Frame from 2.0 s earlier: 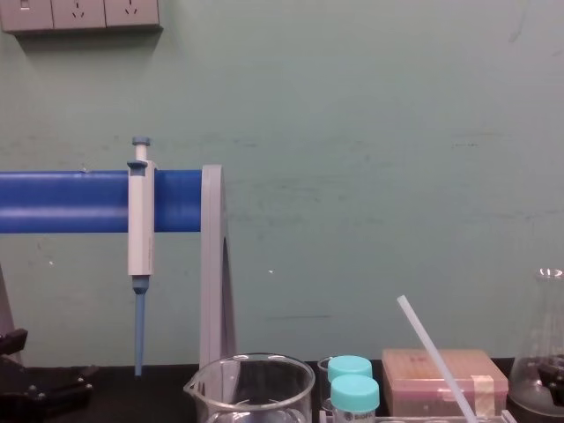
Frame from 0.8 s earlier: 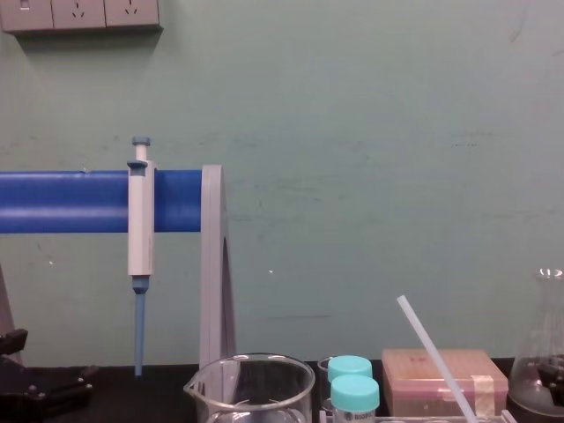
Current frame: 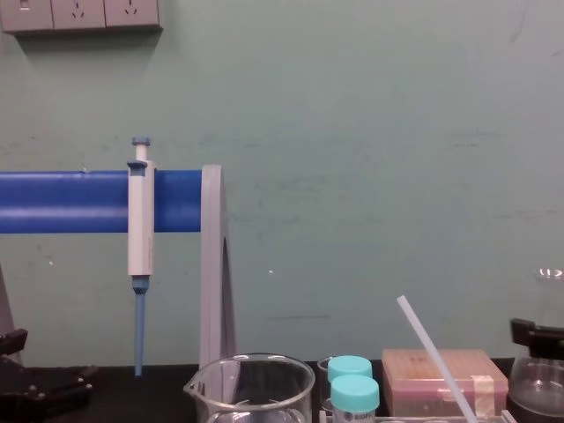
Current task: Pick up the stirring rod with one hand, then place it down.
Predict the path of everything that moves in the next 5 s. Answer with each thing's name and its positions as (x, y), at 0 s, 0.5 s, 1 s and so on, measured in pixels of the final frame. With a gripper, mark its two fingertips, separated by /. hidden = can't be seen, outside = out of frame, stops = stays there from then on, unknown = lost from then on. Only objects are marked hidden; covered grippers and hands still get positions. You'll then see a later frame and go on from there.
white translucent stirring rod: (464, 406) (464, 406) (464, 406) (464, 406) (464, 406) (464, 406) (466, 393) (473, 329) (495, 260) (500, 182) (499, 155)
right black gripper: (515, 330)/(562, 310) (461, 342)/(509, 317) (414, 371)/(458, 339) (398, 378)/(441, 345) (405, 371)/(436, 348) (420, 363)/(435, 353) (426, 346)/(437, 339) (444, 274)/(457, 269) (475, 203)/(491, 199) (484, 127)/(500, 124) (484, 101)/(501, 98)

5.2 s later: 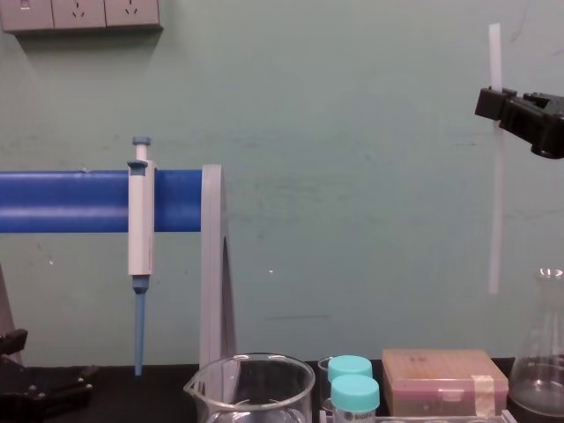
white translucent stirring rod: (498, 159) (495, 164) (494, 169) (494, 172) (497, 201) (503, 247) (508, 293) (496, 317) (491, 365) (489, 386) (482, 389)
right black gripper: (482, 103)/(499, 100) (480, 109)/(496, 106) (478, 113)/(494, 111) (478, 117)/(494, 114) (480, 146)/(496, 143) (484, 192)/(500, 189) (487, 239)/(503, 235) (476, 262)/(491, 259) (469, 310)/(484, 306) (466, 332)/(481, 328) (458, 336)/(477, 323)

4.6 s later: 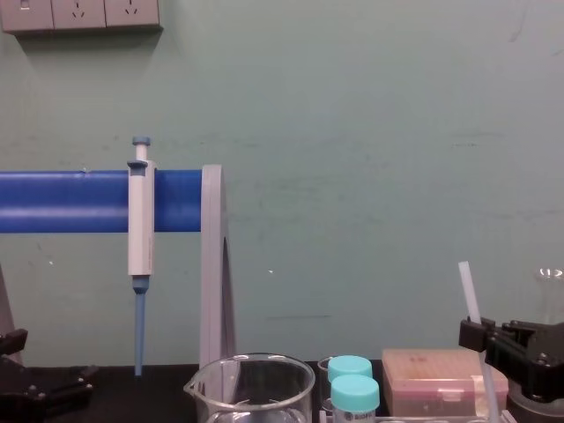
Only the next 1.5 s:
white translucent stirring rod: (489, 389) (480, 389) (471, 397) (463, 406)
right black gripper: (465, 335)/(480, 330) (456, 336)/(476, 322) (481, 306)/(520, 290) (506, 277)/(562, 259)

